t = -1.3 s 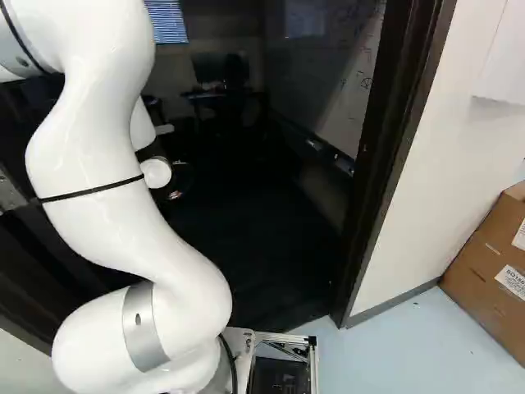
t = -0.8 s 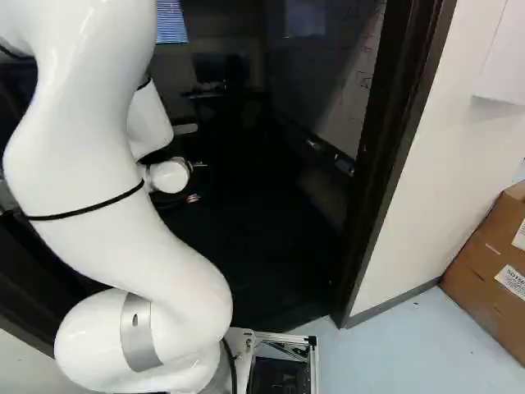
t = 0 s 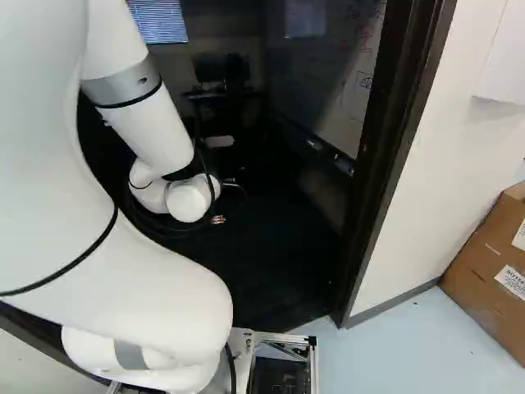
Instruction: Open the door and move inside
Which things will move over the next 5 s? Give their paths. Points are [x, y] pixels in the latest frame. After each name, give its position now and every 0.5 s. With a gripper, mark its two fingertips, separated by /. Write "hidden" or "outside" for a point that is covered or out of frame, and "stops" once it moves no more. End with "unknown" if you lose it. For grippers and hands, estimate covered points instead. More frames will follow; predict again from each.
black robot gripper: [204, 155]/[240, 154] [217, 164]/[252, 163] [222, 169]/[257, 169] stops

